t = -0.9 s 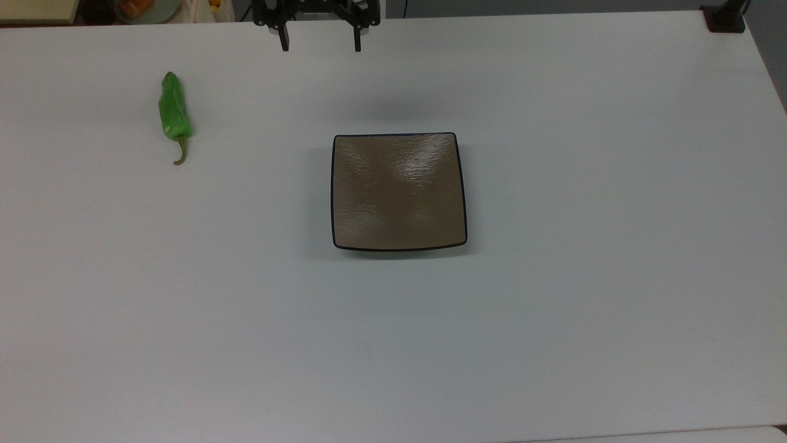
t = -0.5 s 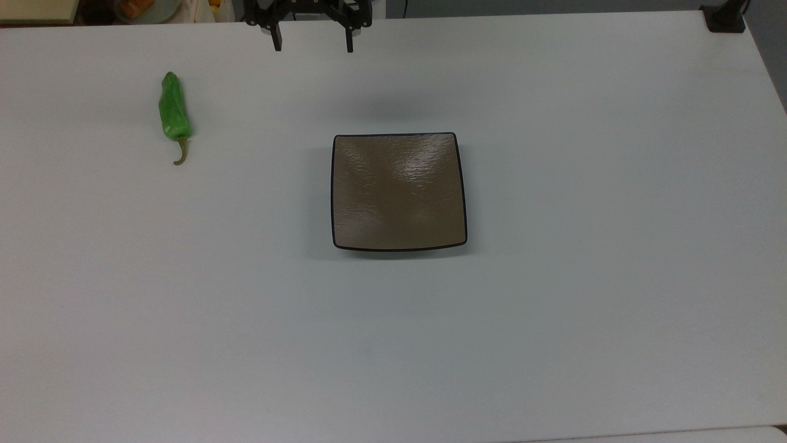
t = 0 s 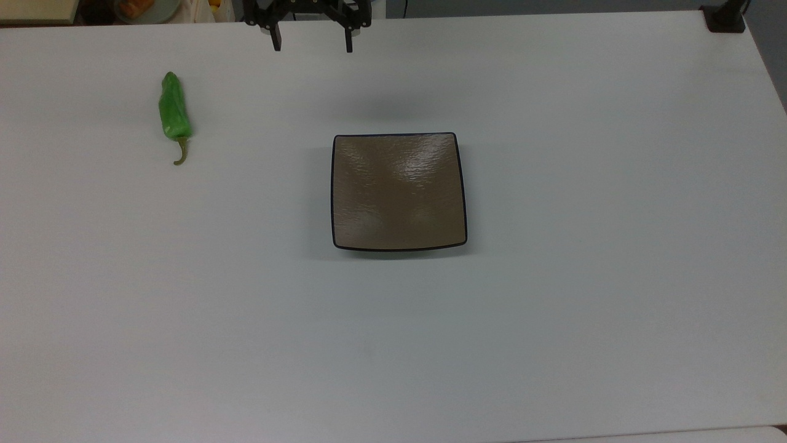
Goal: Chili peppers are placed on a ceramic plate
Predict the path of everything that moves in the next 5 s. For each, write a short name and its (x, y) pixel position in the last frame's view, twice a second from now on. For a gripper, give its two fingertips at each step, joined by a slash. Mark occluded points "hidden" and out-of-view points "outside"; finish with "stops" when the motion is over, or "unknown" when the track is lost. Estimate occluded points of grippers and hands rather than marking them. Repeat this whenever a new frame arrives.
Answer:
green chili pepper: (175, 113) (175, 113) (175, 113) (175, 113) (175, 113) (175, 113) (175, 114) (174, 117) (201, 130) (273, 144) (369, 180)
gripper: (281, 45)/(346, 47) (254, 42)/(318, 44) (208, 46)/(271, 45) (175, 63)/(235, 62) (152, 96)/(208, 93) (156, 112)/(206, 105) (166, 114)/(194, 110) (161, 117)/(180, 114) (182, 126)/(202, 124) (257, 142)/(277, 141) (370, 178)/(391, 178)

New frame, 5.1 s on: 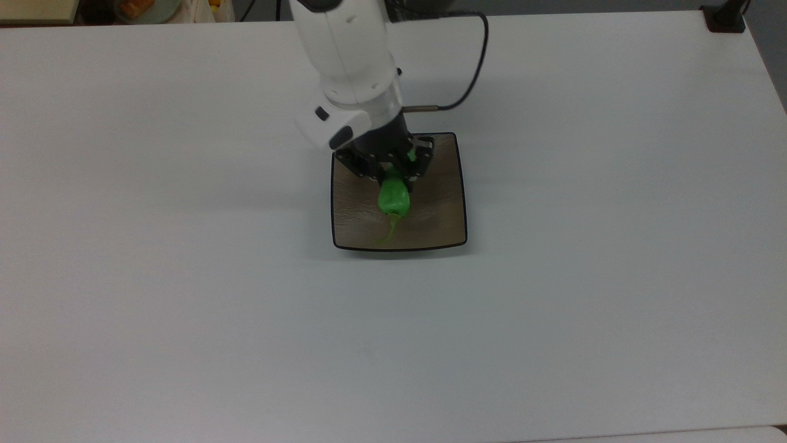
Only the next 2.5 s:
green chili pepper: (393, 191) (378, 201) stops
gripper: (386, 188)/(408, 188) (372, 192)/(429, 194) (353, 151)/(412, 152) (315, 82)/(378, 79) (305, 46)/(372, 44) (312, 57)/(376, 54)

